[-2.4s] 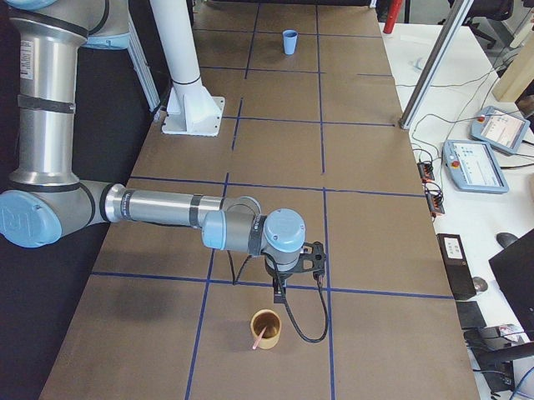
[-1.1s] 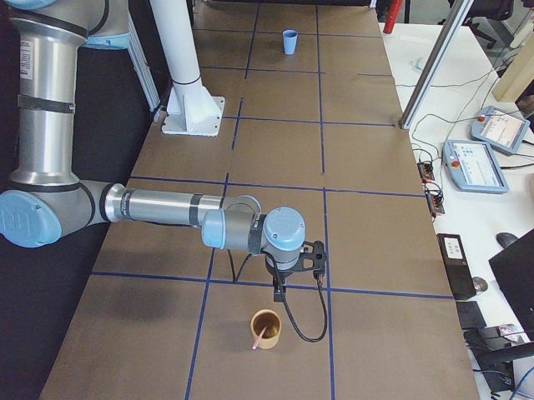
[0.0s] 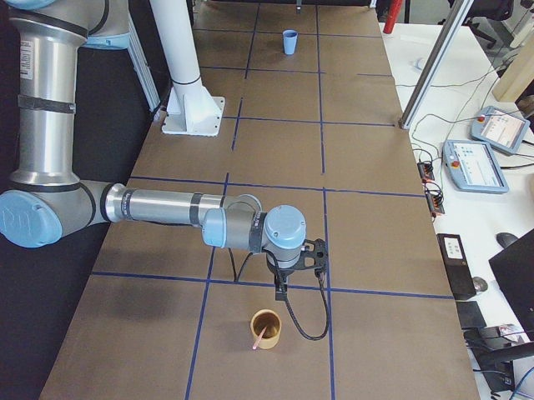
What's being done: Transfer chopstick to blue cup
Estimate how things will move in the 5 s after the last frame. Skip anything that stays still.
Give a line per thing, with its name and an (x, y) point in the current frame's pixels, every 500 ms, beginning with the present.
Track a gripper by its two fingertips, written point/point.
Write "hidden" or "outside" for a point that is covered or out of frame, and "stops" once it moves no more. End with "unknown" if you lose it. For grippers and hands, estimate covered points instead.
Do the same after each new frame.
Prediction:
blue cup: (290, 42) (290, 42) (290, 42) (288, 39) (287, 39) (287, 55) (288, 80) (289, 104) (289, 107) stops
robot's left gripper: (298, 7)/(297, 13) (290, 23)/(289, 29) (287, 32)/(286, 39) (285, 38)/(285, 39) (286, 33)/(286, 33) (287, 40)/(287, 40) (283, 79)/(283, 80) (285, 102)/(285, 102) (285, 103)/(285, 104) (284, 101)/(286, 106) (285, 84)/(288, 93)
robot's right gripper: (281, 261)/(281, 292) (282, 261)/(281, 292) (282, 262)/(282, 293) (283, 262)/(282, 293) (284, 260)/(284, 291) (288, 252)/(289, 283) stops

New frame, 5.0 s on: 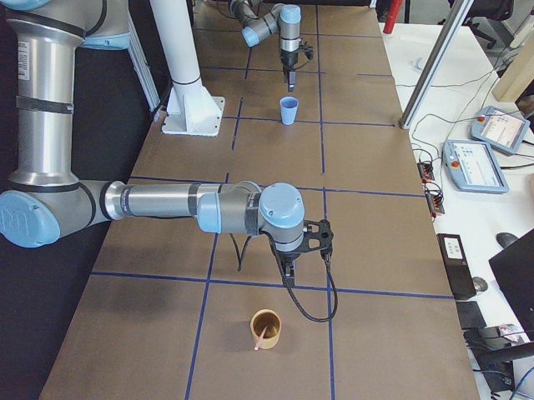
robot's left gripper: (285, 85)/(289, 94) (284, 52)/(283, 62) (295, 28)/(289, 40) (296, 24)/(290, 36) stops
robot's right gripper: (289, 248)/(290, 279) (289, 248)/(290, 279) (279, 264)/(279, 296) (275, 286)/(276, 320) (276, 310)/(280, 345) (257, 320)/(261, 355) (251, 321)/(254, 355) (254, 324)/(256, 350) (256, 324)/(258, 346) (251, 320)/(253, 341) (245, 318)/(246, 337)

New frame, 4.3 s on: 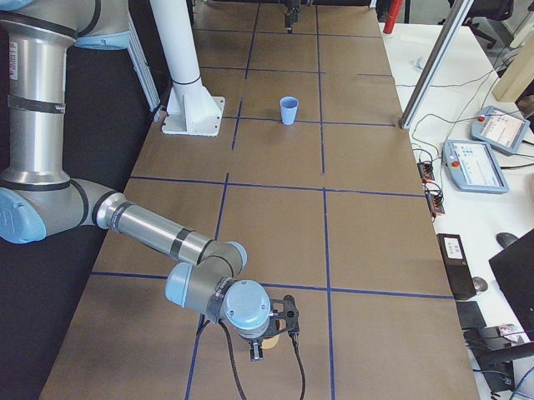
pink chopstick: hidden hidden hidden (255, 325) (251, 299) (258, 275) (274, 252) (305, 185) (324, 122) (301, 88) (292, 87)
tan wooden cup: (266, 329) (266, 329) (266, 329) (267, 327) (273, 320) stops
robot's left gripper: (294, 22)/(289, 33) (294, 22)/(289, 33) (293, 22)/(288, 32) (292, 21)/(287, 32) (291, 20)/(285, 31) (290, 20)/(285, 31) (289, 19)/(284, 29) (291, 14)/(286, 25) (301, 7)/(295, 18) outside/(304, 10) outside/(314, 4)
robot's right gripper: (255, 323)/(257, 344) (245, 317)/(246, 339) (246, 321)/(247, 334) (246, 323)/(246, 327) (248, 297)/(248, 300) (228, 278)/(227, 281) (257, 252)/(257, 255) (314, 177)/(314, 180) (318, 107)/(318, 109) (290, 71)/(289, 73) (274, 67)/(274, 68)

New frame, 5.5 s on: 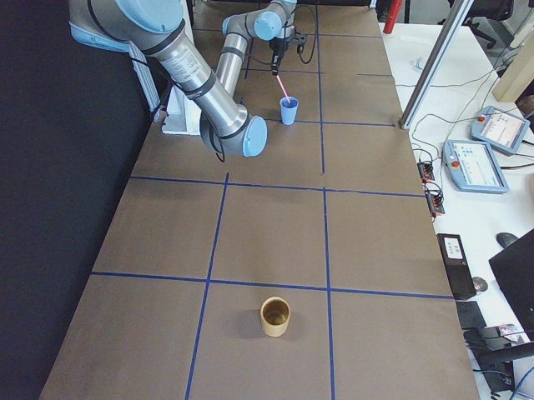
pink chopstick: (283, 87) (282, 92) (281, 98) hidden hidden (280, 101) stops
robot's left gripper: outside/(316, 3) outside/(316, 3) outside/(316, 2) outside outside outside stops
robot's right gripper: (275, 74)/(275, 75) (277, 75)/(275, 80) (286, 71)/(283, 85) (301, 103)/(301, 120) (309, 150)/(312, 171) (315, 195)/(319, 219) (310, 217)/(312, 243) (303, 261)/(306, 291) (304, 261)/(306, 292) (300, 261)/(299, 292) (297, 262)/(297, 293)

